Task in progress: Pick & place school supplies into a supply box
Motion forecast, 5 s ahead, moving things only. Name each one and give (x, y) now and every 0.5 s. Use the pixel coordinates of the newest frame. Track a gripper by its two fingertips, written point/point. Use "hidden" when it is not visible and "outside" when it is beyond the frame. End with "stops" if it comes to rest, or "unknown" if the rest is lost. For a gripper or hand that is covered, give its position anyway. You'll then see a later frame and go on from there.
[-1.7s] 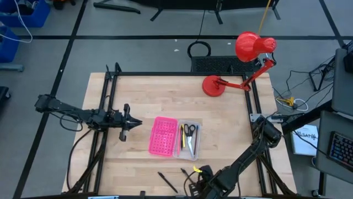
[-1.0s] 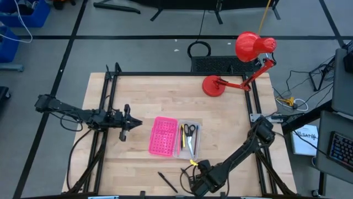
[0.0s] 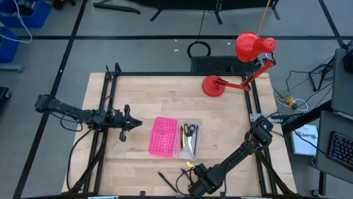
pink pen: hidden (199, 176) (197, 166) (195, 153) (191, 144) (189, 139) stops
robot's right gripper: (208, 181)/(208, 181) (202, 177)/(203, 177) (202, 191)/(203, 191) (195, 162)/(196, 162) (184, 146)/(185, 146) (186, 142)/(186, 142) (185, 141)/(188, 141) (186, 133)/(189, 131) (200, 132)/(200, 131) (208, 130)/(208, 130) (216, 129)/(216, 129)

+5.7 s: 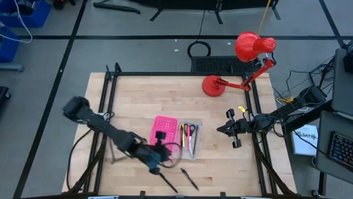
robot's left gripper: (172, 151)/(172, 153) (176, 172)/(173, 178) (172, 182)/(167, 189) (171, 181)/(167, 187) (167, 185)/(166, 186) (161, 180)/(161, 180) (166, 191)/(164, 192) (164, 183)/(159, 191) (161, 182)/(159, 187) (158, 177)/(157, 179) (157, 179)/(157, 180)

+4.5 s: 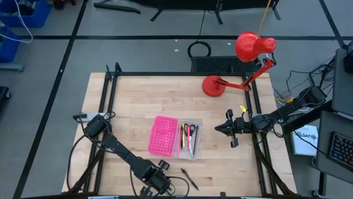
robot's left gripper: (158, 177)/(157, 179) (157, 179)/(157, 180) (156, 175)/(156, 175) (152, 176)/(150, 182) (151, 172)/(148, 178) (153, 170)/(152, 171) (157, 171)/(157, 171) (168, 175)/(165, 181) (166, 177)/(165, 178) (167, 173)/(167, 173) (159, 168)/(159, 168)

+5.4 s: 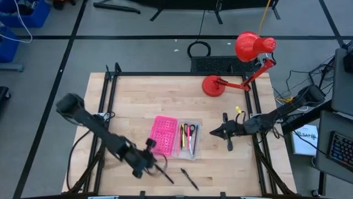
robot's left gripper: (157, 162)/(157, 162) (154, 148)/(154, 149) (155, 150)/(155, 151) stops
robot's right gripper: (209, 133)/(209, 133) (200, 159)/(200, 159) (192, 187)/(192, 187) (189, 184)/(192, 179) (189, 184)/(193, 179) (199, 178)/(203, 173) (205, 177)/(207, 174) (202, 176)/(202, 174) (202, 178)/(203, 176) (198, 181)/(198, 178) (203, 181)/(204, 177)

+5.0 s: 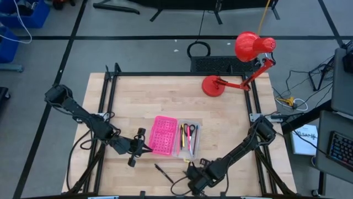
dark retractable pen: (194, 178) (196, 175) (193, 170) (189, 157) (187, 143) stops
robot's right gripper: (203, 181)/(204, 177) (201, 178)/(202, 177) (197, 180)/(198, 180) (184, 146)/(184, 145) (184, 141)/(184, 141) (185, 143)/(187, 142) (181, 146)/(184, 144) (165, 162)/(165, 161) (161, 179)/(161, 179) (167, 179)/(167, 175) (168, 181)/(170, 171)

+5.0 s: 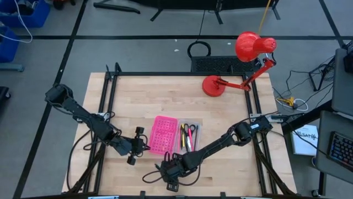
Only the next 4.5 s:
black pen: (164, 174) (164, 174) (164, 174) hidden hidden hidden (175, 174) (176, 174) (179, 175) (182, 176)
robot's left gripper: (151, 148)/(151, 149) (148, 155)/(148, 156) (146, 173)/(146, 174) (159, 176)/(158, 176) (162, 172)/(159, 176) (162, 168)/(158, 172) (160, 165)/(157, 169) (162, 171)/(162, 171) (171, 168)/(171, 168) (174, 168)/(174, 168)
robot's right gripper: (168, 181)/(170, 171) (165, 176)/(167, 166) (166, 180)/(167, 170) (174, 183)/(175, 173) (178, 183)/(178, 173) (178, 179)/(179, 169) (180, 180)/(180, 169) (180, 180)/(180, 170) (180, 181)/(181, 170) (192, 177)/(192, 167)

